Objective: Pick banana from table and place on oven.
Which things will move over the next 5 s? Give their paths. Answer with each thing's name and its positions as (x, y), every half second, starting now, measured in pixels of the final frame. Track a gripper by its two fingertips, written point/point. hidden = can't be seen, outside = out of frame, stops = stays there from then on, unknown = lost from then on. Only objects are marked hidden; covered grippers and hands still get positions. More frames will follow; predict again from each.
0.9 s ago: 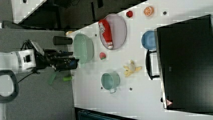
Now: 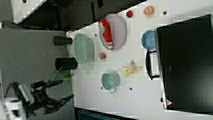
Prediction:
plush peeled banana: (131, 69) (131, 69) (131, 69) (131, 69) (131, 69) (126, 67) (119, 64) (118, 62) (118, 62) (118, 61) (162, 61)
black two-finger gripper: (63, 81)/(74, 96) (93, 71)/(103, 83) (108, 69)/(116, 80) (117, 70)/(124, 80) (125, 71)/(132, 79) (123, 70)/(128, 76) (115, 68)/(120, 72) (113, 66)/(118, 71) (112, 66)/(117, 71) (111, 65)/(116, 71) (153, 67)/(157, 73)

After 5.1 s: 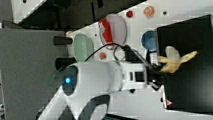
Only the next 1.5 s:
plush peeled banana: (174, 61) (176, 62) (177, 64) (178, 65)
black two-finger gripper: (164, 68)/(168, 74) (159, 68)/(167, 74) (151, 66)/(164, 73) (145, 65)/(161, 72)

